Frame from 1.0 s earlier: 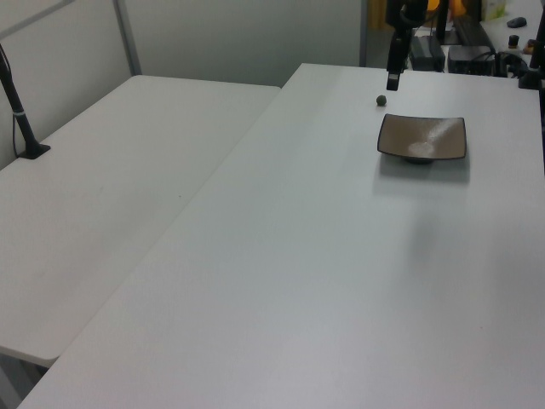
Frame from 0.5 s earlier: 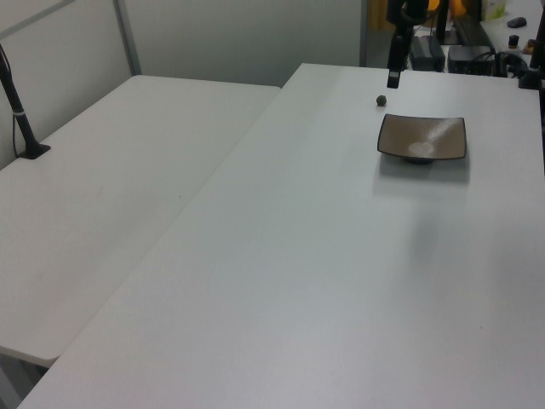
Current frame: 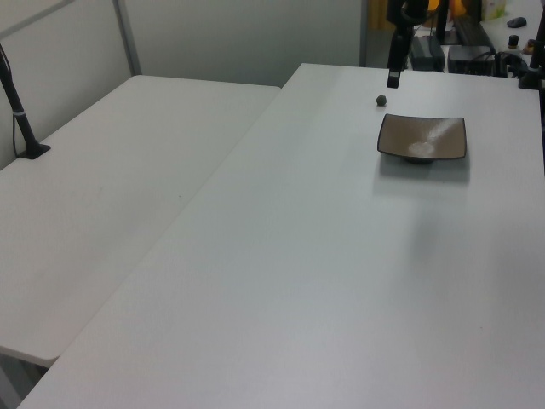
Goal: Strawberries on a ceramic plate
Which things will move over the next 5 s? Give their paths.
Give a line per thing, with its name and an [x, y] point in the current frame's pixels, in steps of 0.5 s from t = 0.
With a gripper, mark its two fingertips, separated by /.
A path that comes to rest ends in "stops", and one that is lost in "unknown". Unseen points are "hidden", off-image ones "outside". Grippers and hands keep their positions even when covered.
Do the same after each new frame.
small red strawberry: [381, 101] [381, 101] [381, 101] [381, 101] [381, 101] [381, 101] [381, 101] [381, 101] [381, 101] [381, 93] [388, 80]
gripper: [399, 71]/[393, 87] [402, 67]/[394, 81] [402, 54]/[389, 66] [396, 43]/[378, 54] [392, 55]/[372, 66] [394, 64]/[374, 74] [389, 79]/[369, 90] [388, 92]/[369, 103] [381, 99]/[374, 103] [379, 89]/[373, 93] [385, 78]/[378, 82]

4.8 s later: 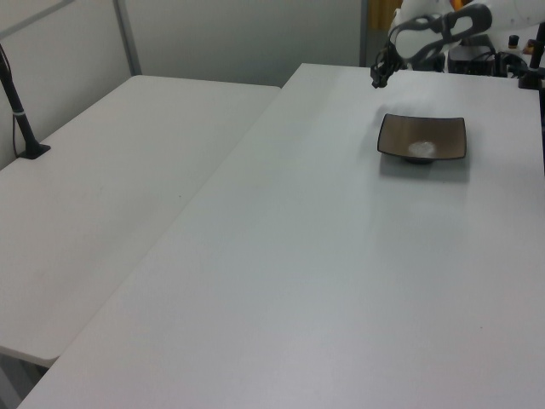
small red strawberry: [382, 82] [399, 77] [416, 89] [425, 115] [421, 134] [418, 140] [417, 144] stops
gripper: [383, 82]/[376, 86] [396, 74]/[390, 78] [414, 90]/[413, 94] [424, 121]/[424, 125] [418, 139]/[418, 144] [414, 143]/[414, 148] [414, 129]/[414, 144] [422, 68]/[418, 80] [428, 47]/[422, 59] [413, 71]/[411, 86] [410, 72]/[410, 87]

